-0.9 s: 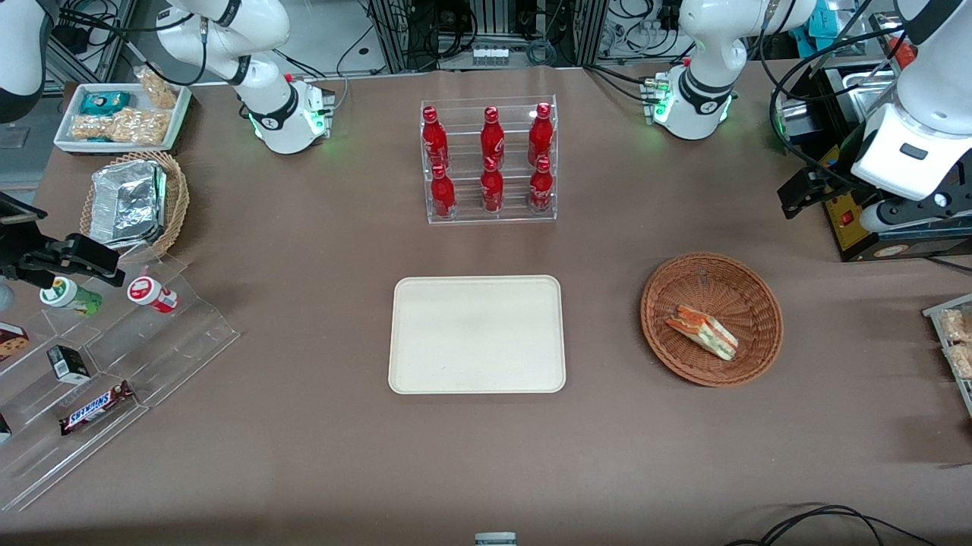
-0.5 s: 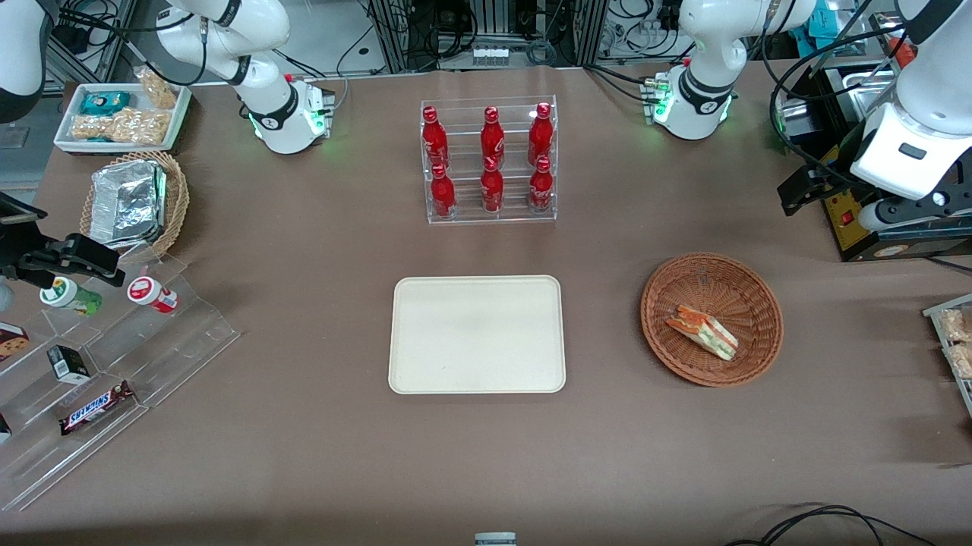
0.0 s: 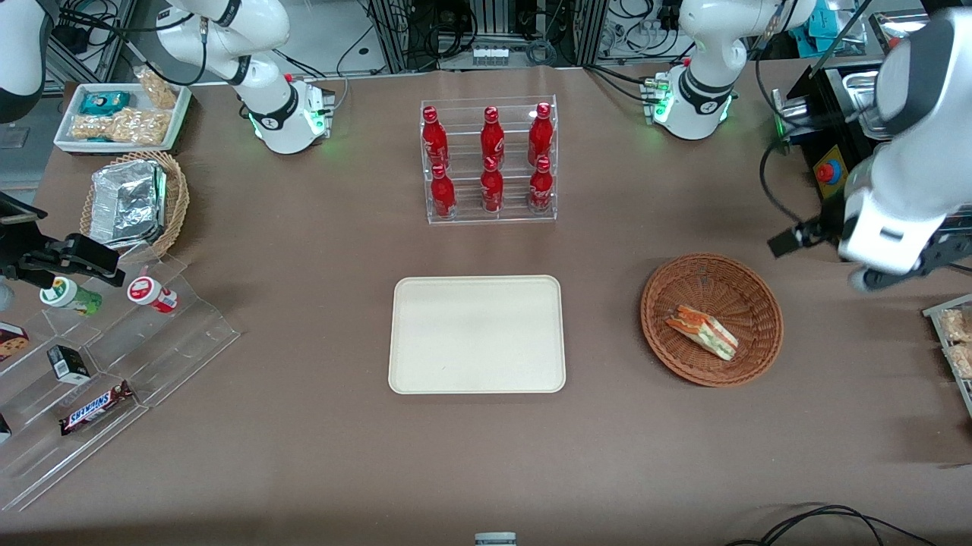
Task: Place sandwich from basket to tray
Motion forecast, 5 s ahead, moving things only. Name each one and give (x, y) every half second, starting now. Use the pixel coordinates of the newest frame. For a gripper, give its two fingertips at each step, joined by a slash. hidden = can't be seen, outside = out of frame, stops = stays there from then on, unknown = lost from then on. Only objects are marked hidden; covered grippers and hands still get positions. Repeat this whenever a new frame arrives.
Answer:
wrapped triangle sandwich: (703, 331) (703, 331) (703, 331) (703, 331) (703, 331) (704, 331) (704, 329) (661, 311) (566, 310) (495, 322) (480, 332)
gripper: (777, 251)/(830, 229) (749, 322)/(781, 286) (726, 357)/(746, 317) (709, 363)/(727, 325) (699, 357)/(716, 320) (688, 347)/(704, 313) (708, 328)/(715, 316) (670, 284)/(677, 281) (546, 272)/(554, 272) (485, 301)/(492, 301) (480, 316)/(487, 316)

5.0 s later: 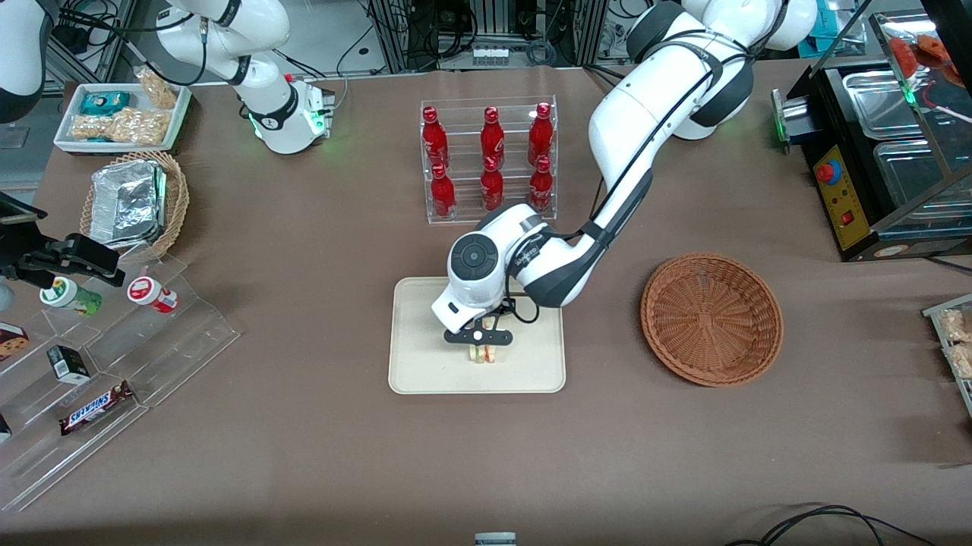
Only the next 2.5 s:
gripper: (481, 315)/(487, 315) (466, 321)/(492, 319) (492, 307)/(539, 297) (632, 238)/(690, 222) (795, 185)/(858, 165) (793, 167)/(856, 155)

